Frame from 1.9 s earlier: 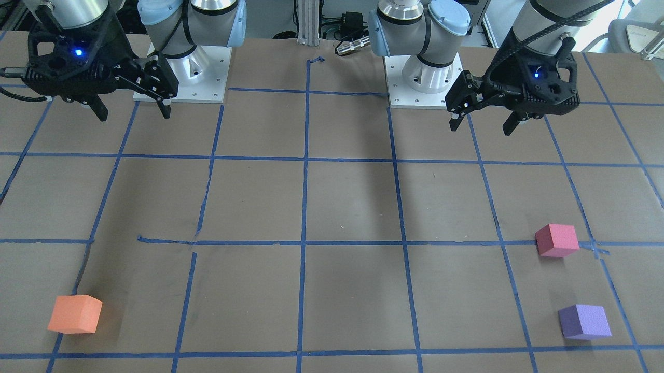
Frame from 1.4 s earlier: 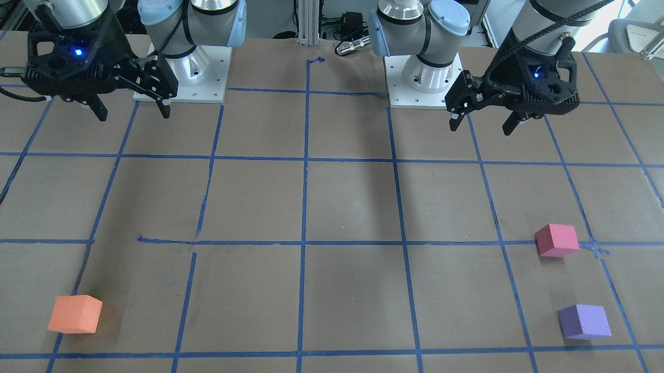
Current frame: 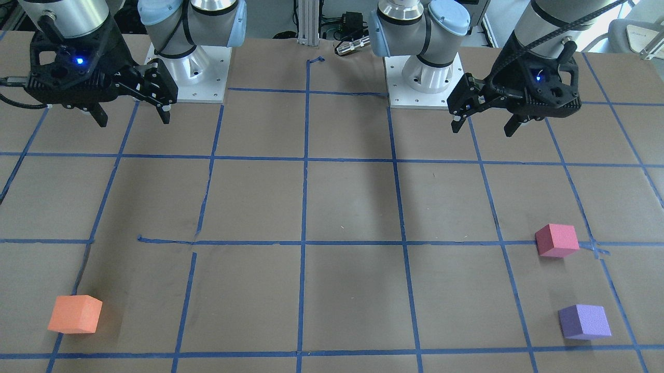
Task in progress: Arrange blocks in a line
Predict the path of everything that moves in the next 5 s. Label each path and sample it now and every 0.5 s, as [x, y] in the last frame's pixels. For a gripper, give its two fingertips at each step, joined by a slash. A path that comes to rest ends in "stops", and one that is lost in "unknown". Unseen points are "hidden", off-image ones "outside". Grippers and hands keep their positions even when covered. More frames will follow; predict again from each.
orange block: [76, 314] [76, 314] [76, 314] [76, 314] [76, 314] [76, 314] [75, 315] [73, 315] [92, 312] [171, 298] [250, 283]
robot's right gripper: [166, 121]/[109, 124] [142, 150]/[87, 150] [96, 216]/[41, 218] [83, 270]/[31, 276] [80, 293]/[28, 301] [80, 310]/[29, 317] [86, 315]/[38, 320] [92, 318]/[48, 319] [83, 320]/[55, 321] [146, 298]/[117, 297] [259, 278]/[233, 275]

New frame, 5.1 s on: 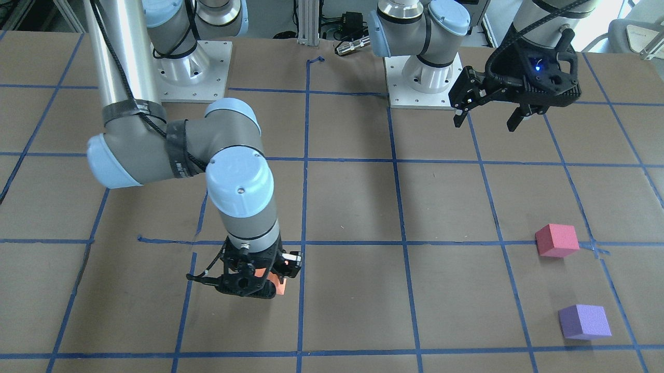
orange block: [270, 280] [292, 280] [314, 281] [316, 280] [319, 279] stops
robot's left gripper: [506, 128]/[458, 125] [508, 129]/[459, 126] [508, 129]/[459, 126] [507, 129]/[459, 126] [508, 128]/[459, 125] [502, 135]/[454, 133] [449, 183]/[401, 183] [382, 237]/[335, 236] [348, 269]/[306, 265] [341, 282]/[300, 276] [333, 285]/[304, 281]
robot's right gripper: [279, 278]/[254, 275] [318, 285]/[294, 284] [326, 283]/[303, 284] [330, 281]/[305, 282] [338, 280]/[297, 281] [293, 268]/[245, 272] [225, 204]/[169, 209] [184, 156]/[126, 158] [176, 146]/[119, 147] [165, 149]/[107, 148] [161, 149]/[103, 148]

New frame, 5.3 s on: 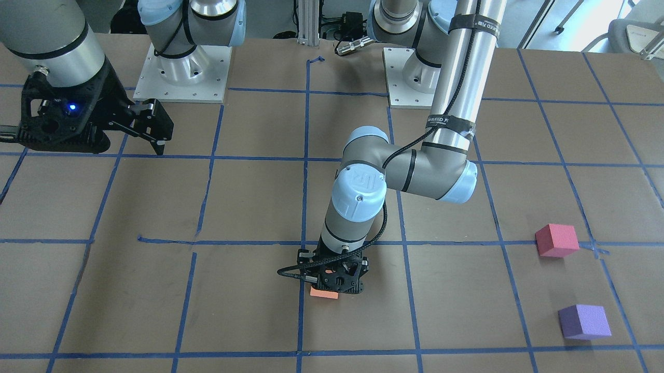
orange block: [325, 281] [409, 279] [492, 278] [547, 269] [587, 261] [585, 267] [583, 273] [578, 275] [572, 274] [566, 275] [565, 276]
robot's left gripper: [334, 285]/[313, 282] [386, 290]/[366, 290] [497, 283]/[477, 284] [573, 266]/[556, 266] [600, 263]/[582, 263] [600, 272]/[583, 271] [596, 280]/[580, 279] [587, 279]/[571, 278] [583, 277]/[565, 276] [620, 239]/[582, 237] [607, 112]/[558, 108]
robot's right gripper: [160, 151]/[102, 149] [156, 149]/[97, 147] [157, 151]/[98, 148] [163, 142]/[104, 140] [173, 125]/[116, 124] [183, 120]/[129, 120] [193, 118]/[140, 120] [192, 116]/[139, 118] [192, 113]/[140, 115] [188, 100]/[135, 102] [171, 100]/[115, 98]

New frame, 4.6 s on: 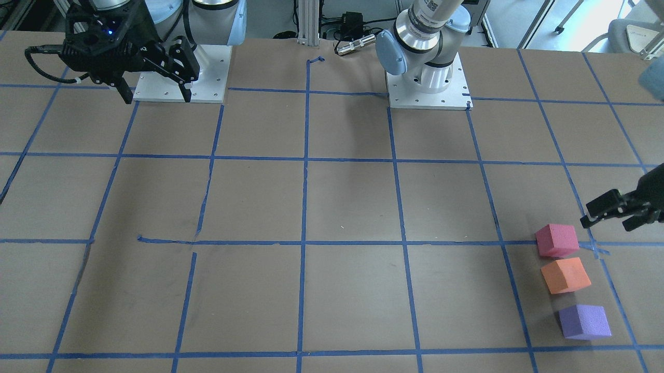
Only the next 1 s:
robot's left gripper: [623, 225]/[584, 223] [595, 97]/[545, 93] [496, 95]/[444, 91]
robot's right gripper: [186, 100]/[132, 101] [170, 100]/[114, 97] [175, 94]/[119, 93]

